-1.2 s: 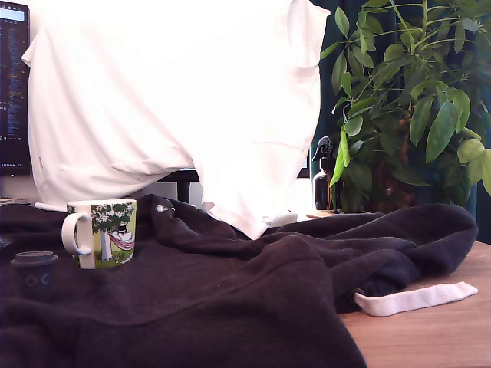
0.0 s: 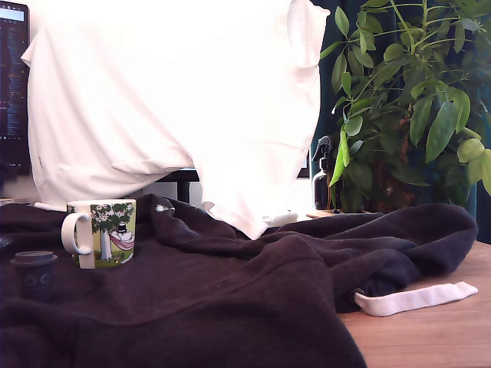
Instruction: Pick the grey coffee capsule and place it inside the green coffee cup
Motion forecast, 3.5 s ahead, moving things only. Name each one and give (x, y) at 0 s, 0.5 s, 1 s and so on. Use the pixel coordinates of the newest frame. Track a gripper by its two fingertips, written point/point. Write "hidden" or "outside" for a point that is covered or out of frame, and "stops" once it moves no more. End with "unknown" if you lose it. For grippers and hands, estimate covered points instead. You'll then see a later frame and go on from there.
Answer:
grey coffee capsule: (35, 275) (35, 275) (36, 275) (50, 255) (104, 169) (110, 145) hidden hidden
gripper: (1, 182)/(11, 175) (13, 236)/(53, 233) (19, 292)/(74, 293) (54, 276)/(78, 276) (128, 148)/(142, 142) (129, 152)/(144, 151) (108, 179)/(136, 179) (56, 116)/(86, 114)

